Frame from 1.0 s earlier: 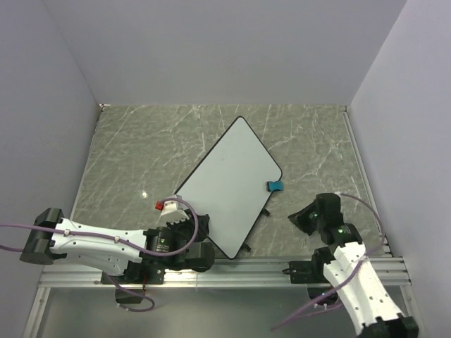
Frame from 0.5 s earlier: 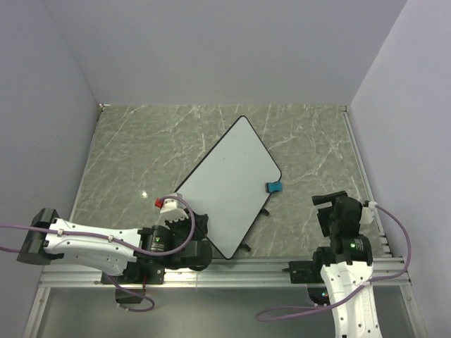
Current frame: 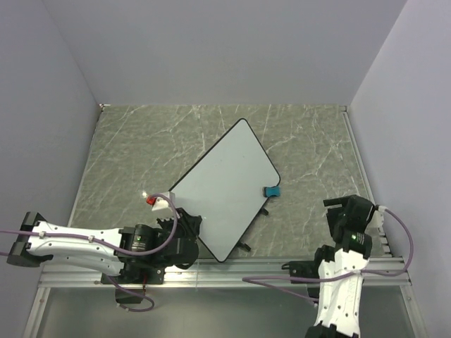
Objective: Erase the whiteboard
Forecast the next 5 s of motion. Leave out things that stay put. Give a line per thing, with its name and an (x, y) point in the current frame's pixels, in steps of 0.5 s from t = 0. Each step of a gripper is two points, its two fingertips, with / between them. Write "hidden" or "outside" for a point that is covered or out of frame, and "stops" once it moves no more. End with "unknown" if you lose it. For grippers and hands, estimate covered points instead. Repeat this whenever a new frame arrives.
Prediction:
black-framed whiteboard: (227, 189) (227, 189) (228, 189) (228, 189) (231, 188) (231, 188) (231, 188) (232, 186) (229, 185) (216, 175) (214, 170)
robot's left gripper: (193, 219)/(200, 218) (192, 219)/(199, 219) (194, 220)/(199, 220) (196, 220)/(201, 220) (200, 221)/(205, 221) (201, 221)/(205, 221) (199, 221)/(204, 221) (200, 222)/(204, 222) (200, 221)/(205, 221) (200, 220)/(205, 220) (203, 217)/(207, 216)
robot's right gripper: (326, 201)/(330, 220) (317, 213)/(324, 228) (316, 212)/(322, 227) (288, 209)/(291, 224) (325, 136)/(345, 143) (254, 192)/(274, 190) (255, 216)/(273, 216) (259, 216)/(275, 216) (260, 214)/(269, 215) (249, 193)/(255, 193) (249, 178)/(254, 179)

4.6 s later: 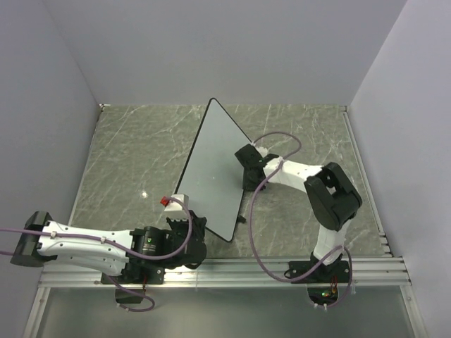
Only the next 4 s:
black-framed whiteboard: (215, 171) (214, 170) (213, 170) (208, 171) (205, 173) (209, 173) stops
blue bone-shaped eraser: hidden hidden (247, 159) (244, 155) (242, 151) (244, 154) (244, 154) (249, 156) (264, 164)
robot's left gripper: (200, 219)/(205, 219) (202, 217)/(207, 217) (202, 218)/(207, 218) (204, 218)/(209, 217) (193, 227)/(213, 229) (192, 226)/(213, 229) (196, 225)/(215, 228) (189, 224)/(207, 227) (191, 214)/(220, 219)
robot's right gripper: (248, 188)/(254, 188) (249, 178)/(255, 180) (251, 171)/(262, 176) (257, 171)/(268, 176) (262, 185)/(273, 189) (256, 180)/(267, 185) (224, 143)/(229, 146) (246, 159)/(249, 161) (269, 155)/(279, 163)

